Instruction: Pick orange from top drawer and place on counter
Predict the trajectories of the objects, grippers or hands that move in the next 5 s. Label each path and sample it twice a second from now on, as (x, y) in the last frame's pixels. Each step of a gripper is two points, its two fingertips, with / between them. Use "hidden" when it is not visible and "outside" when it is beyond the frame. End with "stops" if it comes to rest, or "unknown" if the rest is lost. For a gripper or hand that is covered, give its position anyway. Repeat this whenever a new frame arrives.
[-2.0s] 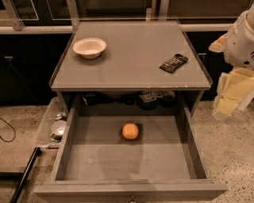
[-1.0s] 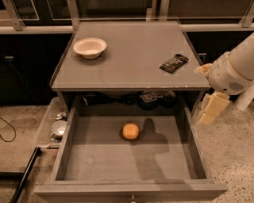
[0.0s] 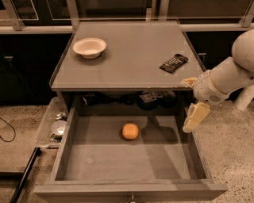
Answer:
robot gripper: (181, 82)/(186, 130) (169, 95)/(172, 143) (156, 102)/(158, 151) (146, 106)/(147, 156) (146, 107)/(146, 156) (144, 108)/(141, 153) (142, 110)/(138, 151) (139, 112)/(134, 149) (134, 113)/(130, 146) (131, 115)/(127, 143) (131, 117)/(127, 141)

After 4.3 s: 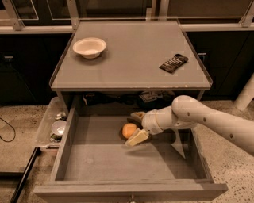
orange: (130, 131) (131, 130) (131, 129) (134, 128) (142, 126) (152, 123) (164, 105) (169, 84) (170, 76) (167, 70) (162, 57)
robot gripper: (131, 115)/(127, 144) (131, 117)/(127, 141) (131, 119)/(126, 139) (133, 119)/(129, 136) (140, 117)/(136, 135) (149, 112)/(145, 132) (161, 94)/(157, 115) (165, 73)/(163, 95) (165, 64)/(164, 87) (162, 59)/(162, 81) (158, 47)/(157, 68)

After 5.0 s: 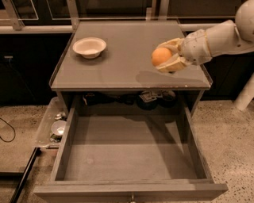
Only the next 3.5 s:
orange: (162, 57) (158, 54) (154, 55) (147, 58) (142, 59) (140, 60) (140, 61) (140, 63)
robot gripper: (158, 47)/(157, 68) (155, 44)/(153, 63) (152, 45)/(148, 64) (146, 49)/(142, 66) (142, 50)/(138, 67) (140, 49)/(136, 70) (141, 48)/(138, 76) (141, 47)/(139, 80)

